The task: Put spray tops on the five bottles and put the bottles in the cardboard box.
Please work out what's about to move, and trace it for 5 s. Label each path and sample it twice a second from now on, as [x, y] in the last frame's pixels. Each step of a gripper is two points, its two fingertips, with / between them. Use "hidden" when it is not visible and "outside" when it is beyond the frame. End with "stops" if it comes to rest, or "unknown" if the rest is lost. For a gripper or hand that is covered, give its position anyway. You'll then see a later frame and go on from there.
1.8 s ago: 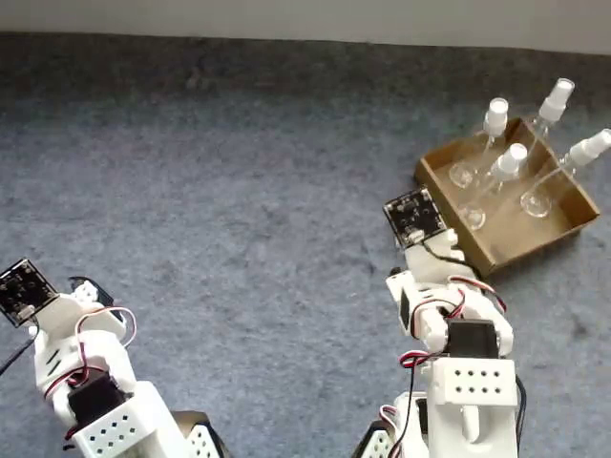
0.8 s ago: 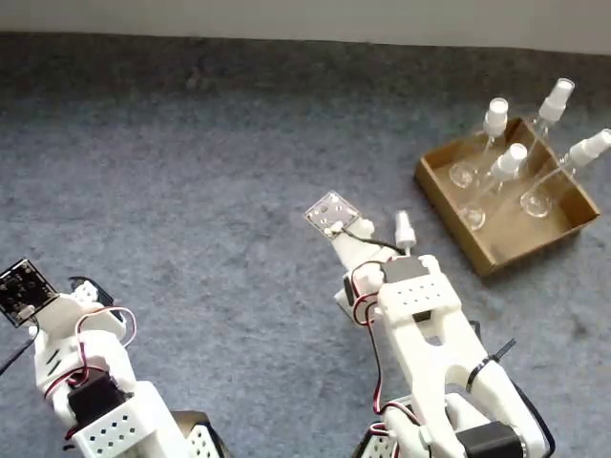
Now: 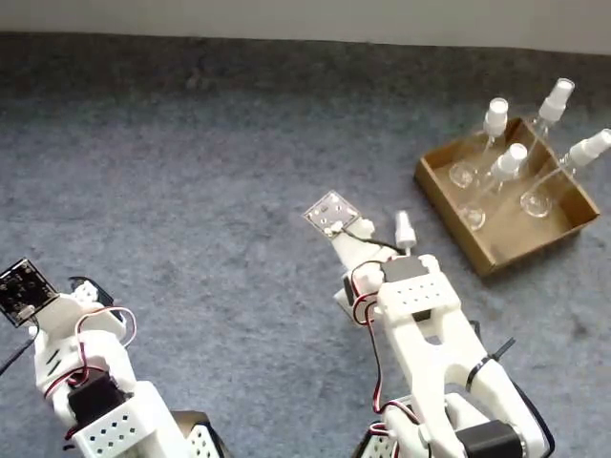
left gripper: [103, 310]/[111, 304] [103, 310]/[111, 304] [103, 311]/[111, 305] [103, 311]/[111, 305] [103, 311]/[111, 305] [103, 311]/[111, 305] [103, 311]/[111, 305] [103, 311]/[111, 305] [107, 311]/[115, 305] [112, 311]/[121, 306] [119, 312]/[129, 308]
right gripper: [378, 307]/[420, 284] [375, 308]/[418, 285] [376, 310]/[418, 286] [381, 318]/[419, 291] [386, 320]/[417, 290] [385, 315]/[414, 289] [385, 314]/[413, 289] [400, 289]/[433, 269] [406, 261]/[448, 244] [426, 254]/[474, 246] [432, 263]/[485, 260]

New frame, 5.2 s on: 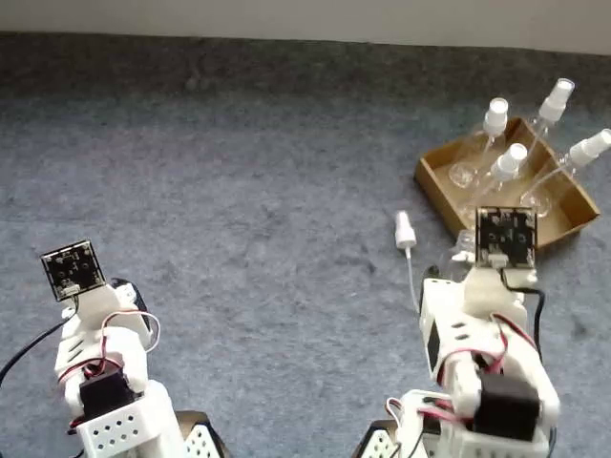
clear plastic bottle: [461, 280] [475, 290] [481, 284] hidden hidden hidden hidden hidden hidden hidden hidden
white spray top with tube: [410, 260] [410, 260] [410, 260] [410, 260] [410, 260] [410, 260] [410, 260] [410, 260] [410, 260] [407, 260] [393, 255]
left gripper: [122, 312]/[132, 308] [135, 320]/[145, 318] [133, 293]/[144, 293] [165, 280]/[176, 283] [250, 268]/[260, 274] [341, 251]/[353, 259] [381, 240]/[400, 248] [393, 236]/[421, 240] [389, 237]/[415, 239] [392, 236]/[410, 239] [388, 227]/[405, 231]
right gripper: [432, 267]/[487, 265] [446, 266]/[507, 267] [459, 259]/[511, 270] [485, 312]/[524, 330] [493, 338]/[525, 362] [493, 344]/[523, 369] stops

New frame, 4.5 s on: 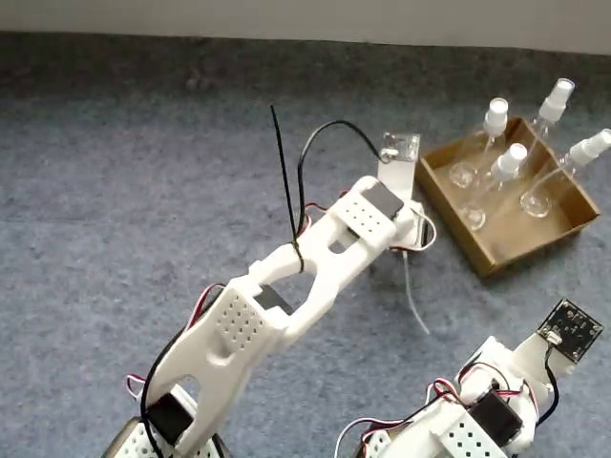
clear plastic bottle: hidden hidden hidden hidden hidden hidden [426, 263] [387, 269] [384, 277] [383, 283] [382, 289]
white spray top with tube: [407, 260] [393, 255] [380, 250] [326, 228] [259, 246] [228, 264] [212, 277] [208, 277] [197, 270] stops
left gripper: [392, 236]/[410, 239] [388, 227]/[405, 231] [384, 218]/[401, 223] [342, 190]/[360, 200] [284, 200]/[302, 213] [239, 223]/[257, 235] [207, 243]/[225, 252] [206, 246]/[226, 250] [190, 240]/[215, 242] stops
right gripper: [493, 344]/[523, 369] [493, 344]/[523, 369] [493, 344]/[523, 369] [493, 344]/[523, 369] [470, 320]/[506, 336] [437, 277]/[481, 283] [400, 243]/[449, 240] [362, 261]/[404, 249] [362, 273]/[400, 261] [362, 280]/[399, 268] [361, 282]/[398, 271]

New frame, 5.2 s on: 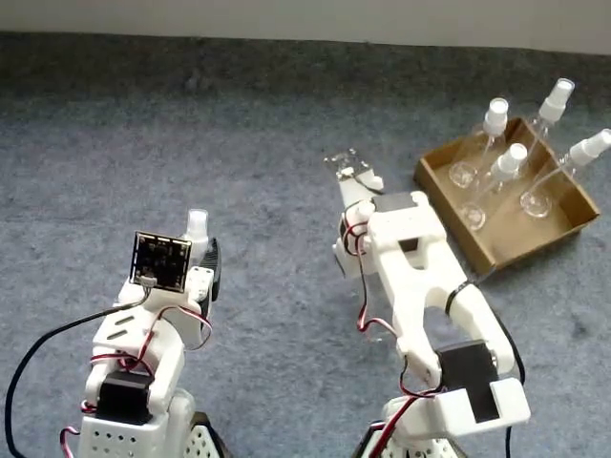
clear plastic bottle: [381, 289] [379, 288] [376, 287] [375, 286] [374, 286] [369, 287] [373, 249] [379, 226] [383, 231] [374, 237] [360, 235]
white spray top with tube: [196, 266] [196, 266] [196, 266] [196, 266] [196, 266] [196, 266] [196, 266] [196, 266] [196, 266] [191, 264] [180, 259]
left gripper: [188, 237]/[214, 239] [188, 237]/[214, 239] [188, 237]/[214, 239] [188, 237]/[214, 239] [188, 237]/[214, 239] [188, 237]/[214, 239] [188, 237]/[214, 239] [188, 237]/[214, 239] [188, 237]/[214, 239] [182, 234]/[210, 237] [167, 229]/[200, 234]
right gripper: [360, 280]/[397, 269] [358, 276]/[395, 267] [356, 273]/[392, 264] [353, 272]/[395, 262] [350, 273]/[401, 260] [350, 273]/[388, 264] [352, 229]/[394, 221] [356, 202]/[405, 195] [360, 206]/[414, 199] [353, 215]/[405, 206] [341, 215]/[388, 205]

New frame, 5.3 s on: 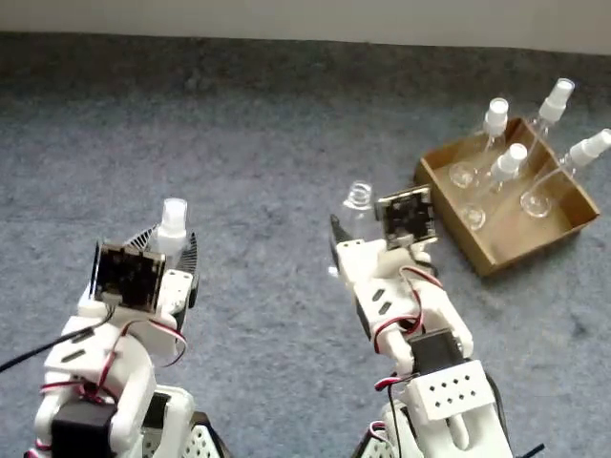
clear plastic bottle: [351, 233] [316, 239] [315, 249] [313, 238] [312, 236] [312, 236] [312, 236] [312, 241] [313, 247] stops
white spray top with tube: [174, 256] [184, 224] [188, 156] [249, 117] [273, 115] [287, 123] [301, 130] [306, 157] [309, 189] [312, 211] [312, 217]
left gripper: [158, 225]/[194, 232] [166, 191]/[206, 200] [160, 130]/[209, 125] [222, 88]/[272, 89] [248, 86]/[296, 89] [265, 94]/[310, 99] [281, 102]/[325, 108] [290, 131]/[329, 139] [296, 164]/[332, 176] [301, 188]/[334, 201] [300, 194]/[332, 207]
right gripper: [333, 216]/[378, 204] [296, 239]/[334, 213] [294, 250]/[331, 225] [292, 236]/[330, 211] [291, 233]/[329, 208] [291, 233]/[329, 208] [291, 233]/[329, 208] [292, 238]/[330, 214] [293, 244]/[331, 221] [293, 248]/[332, 226] [293, 248]/[331, 227]

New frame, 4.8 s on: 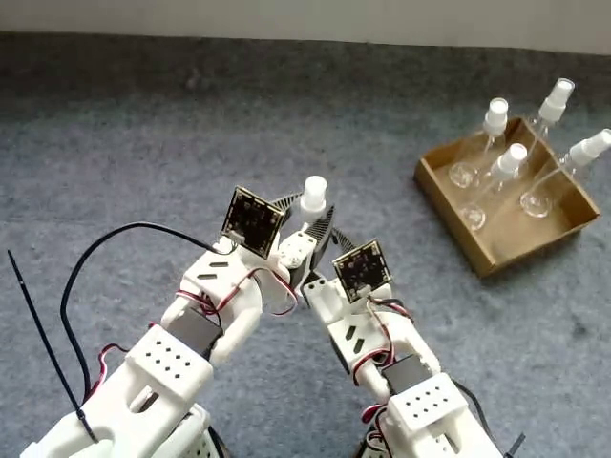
white spray top with tube: [313, 215] [309, 219] [305, 215] [311, 216] [316, 218] [311, 224] [308, 229] [311, 227] stops
left gripper: [302, 193]/[334, 205] [298, 196]/[329, 209] [294, 193]/[327, 203] [300, 196]/[332, 206] [306, 198]/[337, 208] [301, 204]/[332, 215] [299, 209]/[330, 220] [295, 212]/[333, 229] [291, 214]/[334, 234] [290, 214]/[333, 232] [268, 220]/[298, 233]

